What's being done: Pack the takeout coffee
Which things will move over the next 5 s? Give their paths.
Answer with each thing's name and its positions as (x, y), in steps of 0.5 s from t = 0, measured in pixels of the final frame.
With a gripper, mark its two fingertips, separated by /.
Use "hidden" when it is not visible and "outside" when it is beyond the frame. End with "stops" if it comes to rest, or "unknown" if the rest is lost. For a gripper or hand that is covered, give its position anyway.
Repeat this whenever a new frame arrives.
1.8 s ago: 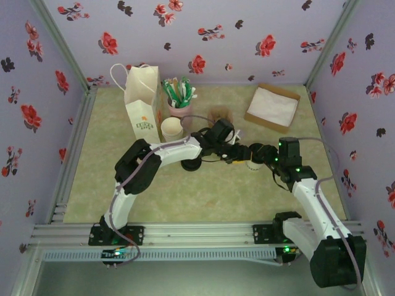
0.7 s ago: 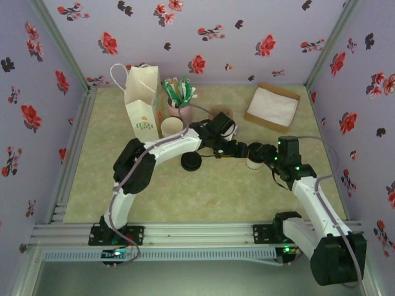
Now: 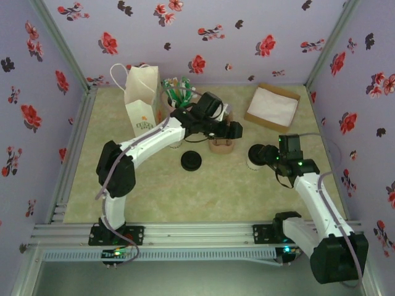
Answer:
white coffee cup with black lid: (256, 157) (257, 158) (259, 158) (256, 157) (256, 157) (256, 157) (257, 156) (259, 154) (258, 157) (258, 162) (260, 164)
robot's left gripper: (225, 135)/(241, 134) (219, 130)/(234, 129) (211, 128)/(226, 126) (181, 117)/(202, 116) (170, 120)/(191, 120) (166, 118)/(188, 118) (166, 118)/(188, 118) (165, 118)/(188, 118) (165, 119)/(187, 120) stops
robot's right gripper: (264, 154)/(274, 162) (264, 153)/(277, 162) (260, 143)/(276, 153) (255, 154)/(272, 160) (251, 151)/(269, 155) (249, 153)/(267, 156) (252, 153)/(268, 155) (257, 140)/(271, 144) (256, 145)/(270, 149) (255, 150)/(270, 154) (257, 156)/(271, 160)

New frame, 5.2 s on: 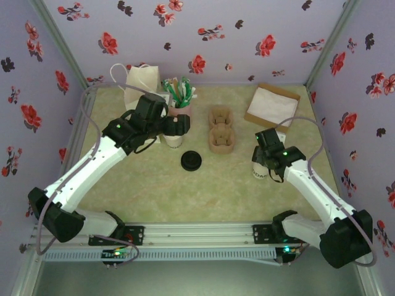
white coffee cup with black lid: (262, 165) (267, 153) hidden hidden hidden hidden (272, 132) stops
robot's left gripper: (163, 120)/(186, 121) (163, 119)/(186, 120) (163, 119)/(185, 120) (163, 119)/(185, 120) (162, 119)/(185, 120) (162, 119)/(185, 120) (151, 114)/(175, 114) (107, 116)/(132, 107) (96, 119)/(118, 105) (96, 121)/(118, 107) (99, 123)/(120, 109)
robot's right gripper: (260, 155)/(274, 159) (263, 145)/(278, 150) (268, 134)/(281, 139) (267, 128)/(280, 134) (267, 125)/(282, 132) (265, 125)/(281, 133) (231, 122)/(251, 126) (216, 151)/(235, 152) (211, 160)/(229, 160) (216, 150)/(232, 152) (219, 140)/(235, 142)

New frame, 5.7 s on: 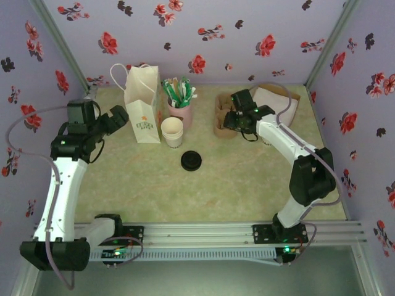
robot's right gripper: (229, 123)/(241, 126) (233, 124)/(243, 128) (231, 126)/(240, 129) (234, 123)/(240, 125) (235, 125)/(240, 126) (236, 125)/(241, 126) (237, 126)/(242, 127) (237, 124)/(243, 125) (237, 126)/(243, 126) (238, 126)/(241, 126) (239, 123)/(240, 123)

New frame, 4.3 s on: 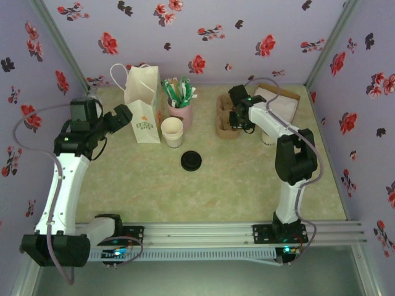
robot's left gripper: (106, 125)/(126, 112) (106, 125)/(126, 112) (106, 125)/(126, 113) (108, 125)/(128, 113) (110, 126)/(130, 114) (111, 126)/(130, 114) (112, 127)/(132, 116) (120, 124)/(142, 116) (171, 121)/(191, 114) (204, 118)/(223, 112) (211, 125)/(225, 121)
robot's right gripper: (237, 126)/(242, 126) (239, 125)/(241, 125) (239, 122)/(239, 122) (238, 124)/(238, 124) (238, 121)/(238, 121) (237, 120)/(237, 120) (235, 115)/(235, 115) (236, 120)/(236, 120) (240, 120)/(240, 120) (242, 124)/(242, 124) (242, 124)/(242, 124)

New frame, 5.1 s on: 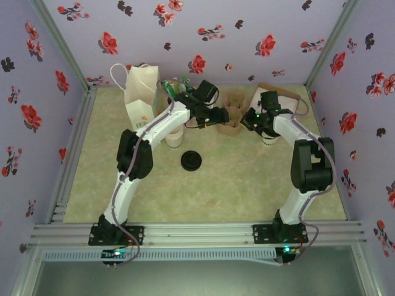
brown pulp cup carrier: (232, 112) (232, 112) (232, 112) (232, 112) (233, 111) (233, 110) (233, 109) (236, 104) (238, 95) (211, 46) (146, 54)
robot's left gripper: (211, 125)/(226, 121) (213, 126)/(225, 123) (216, 124)/(224, 122) (217, 121)/(222, 120) (217, 122)/(220, 122) (219, 118)/(219, 117) (219, 116)/(219, 116) (221, 110)/(221, 110) (222, 102)/(222, 102) (190, 68)/(190, 68) (124, 80)/(124, 80)
robot's right gripper: (242, 124)/(242, 124) (241, 124)/(241, 124) (241, 124)/(241, 124) (241, 124)/(241, 124) (240, 123)/(240, 123) (240, 123)/(240, 123) (236, 116)/(241, 122) (235, 109)/(243, 117) (244, 95)/(253, 104) (249, 84)/(258, 92) (195, 95)/(207, 99)

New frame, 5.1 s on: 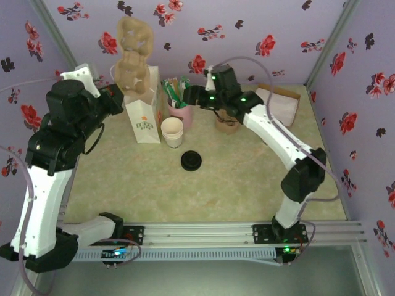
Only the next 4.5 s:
brown pulp cup carrier: (133, 56) (92, 73) (84, 85) (85, 86) (85, 87) (83, 86) (76, 75) (59, 60) (45, 48) (77, 48)
white paper bag: (143, 104) (143, 104) (143, 104) (144, 104) (144, 104) (139, 105) (131, 103) (129, 87) (157, 86) (196, 120)
robot's left gripper: (117, 87)/(117, 87) (83, 109)/(83, 109) (75, 120)/(75, 120) (76, 121)/(76, 121) (75, 121)/(75, 121) (74, 121)/(74, 121) (69, 113)/(69, 113) (56, 102)/(56, 102) (34, 94)/(34, 94) (65, 90)/(65, 90)
robot's right gripper: (185, 97)/(197, 100) (150, 100)/(164, 101) (148, 100)/(159, 101) (152, 98)/(159, 99) (152, 99)/(158, 100) (155, 101)/(155, 101) (149, 100)/(149, 100) (152, 86)/(152, 86) (182, 81)/(182, 81) (228, 121)/(229, 121)

